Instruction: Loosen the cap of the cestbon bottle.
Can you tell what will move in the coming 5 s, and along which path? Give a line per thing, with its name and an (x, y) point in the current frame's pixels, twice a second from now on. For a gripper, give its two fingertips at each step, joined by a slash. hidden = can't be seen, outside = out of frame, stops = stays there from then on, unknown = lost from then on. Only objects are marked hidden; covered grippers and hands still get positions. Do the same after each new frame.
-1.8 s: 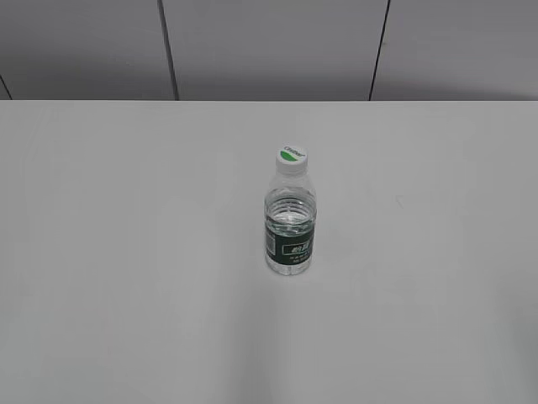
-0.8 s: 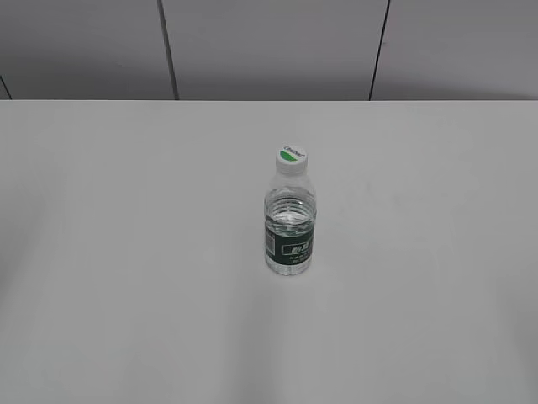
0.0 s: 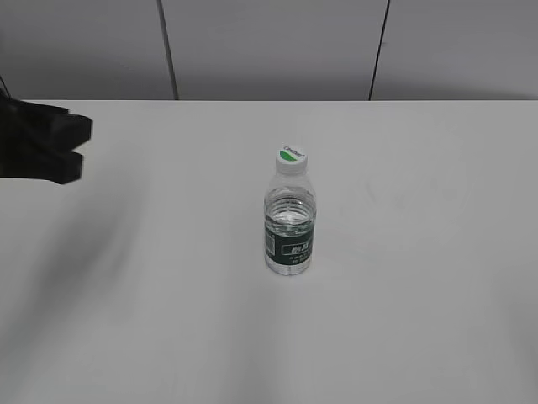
clear water bottle with green label: (290, 219) (290, 219) (290, 219) (290, 219) (290, 219) (293, 219) (304, 217) (319, 214) (335, 219) (355, 250) (361, 260)
white bottle cap with green logo: (292, 158) (292, 158) (292, 158) (292, 158) (292, 158) (295, 160) (307, 158) (323, 154) (340, 159) (364, 193) (371, 203)
robot's left gripper: (74, 112)/(93, 120) (158, 140)/(174, 147) (171, 163)/(184, 170) (213, 189)/(230, 210) (238, 203)/(265, 236) (260, 204)/(287, 236) (297, 202)/(325, 235) (322, 191)/(351, 221) (332, 191)/(358, 218) (358, 215)/(378, 252) (368, 236)/(384, 277)

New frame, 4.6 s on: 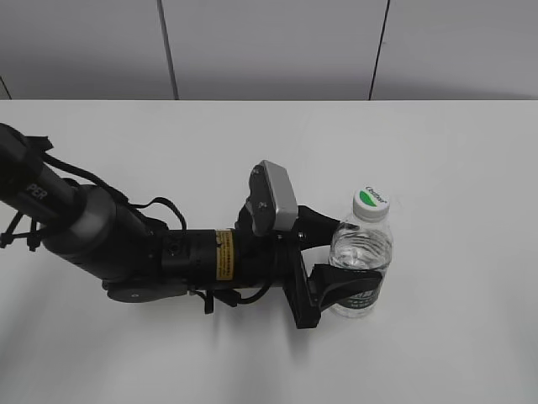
robot's right gripper: outside outside outside outside outside outside (413, 194)/(438, 185) (343, 160)/(370, 137) (362, 187)/(402, 156) (364, 219)/(404, 194) (367, 222)/(397, 203)

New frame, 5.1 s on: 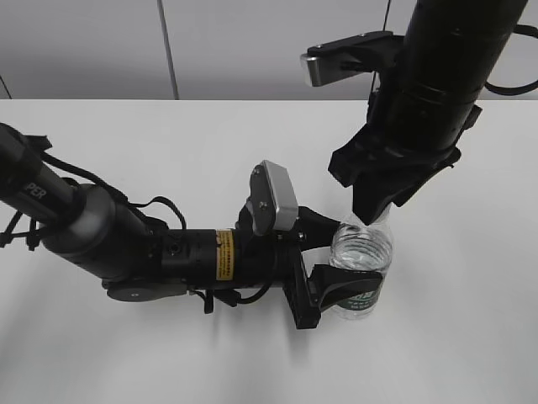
clear water bottle with green label: (361, 260) (361, 259) (360, 256) (360, 255) (359, 252) (357, 250) stops
white bottle cap with green logo: (372, 202) (369, 202) (357, 203) (356, 203) (360, 202) (361, 200) (361, 194) stops
robot's right gripper: (369, 221)/(395, 204) (376, 222)/(385, 201) (368, 219)/(354, 194) (374, 210)/(363, 182) (373, 208)/(383, 169) (365, 205)/(390, 174) (370, 211)/(403, 186) (356, 203)/(397, 186) (342, 190)/(382, 178) (352, 204)/(382, 194) (365, 211)/(371, 190)

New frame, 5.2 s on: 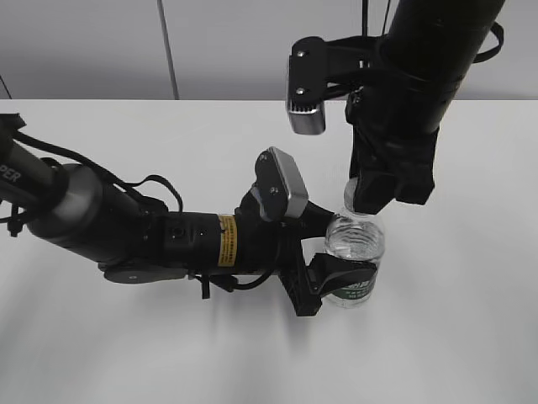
white bottle cap with green logo: (361, 193) (361, 193) (362, 193) (362, 192) (362, 192) (360, 190) (356, 186) (346, 177) (417, 163) (499, 254) (483, 275)
robot's right gripper: (371, 211)/(365, 187) (374, 214)/(362, 183) (352, 213)/(387, 187) (339, 209)/(386, 197) (358, 202)/(382, 192) (374, 206)/(359, 183) (373, 206)/(357, 183) (357, 192)/(343, 168) (452, 147)/(472, 134) (493, 274)/(517, 269) (478, 292)/(512, 285)

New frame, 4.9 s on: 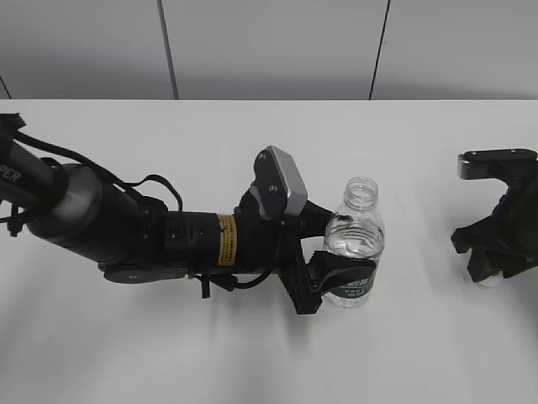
white bottle cap with green logo: (487, 274) (474, 277) stops
robot's left gripper: (361, 230)/(378, 269) (361, 229)/(378, 268) (353, 224)/(374, 266) (355, 236)/(374, 280) (330, 233)/(347, 277) (287, 232)/(301, 276) (157, 204)/(189, 230) (24, 220)/(75, 216) outside outside outside
robot's right gripper: (483, 291)/(507, 286) (471, 293)/(515, 285) (471, 293)/(515, 285) (471, 293)/(515, 286) (471, 294)/(515, 286) (471, 293)/(515, 286) (471, 294)/(515, 286) (472, 283)/(515, 278) (502, 238)/outside outside outside

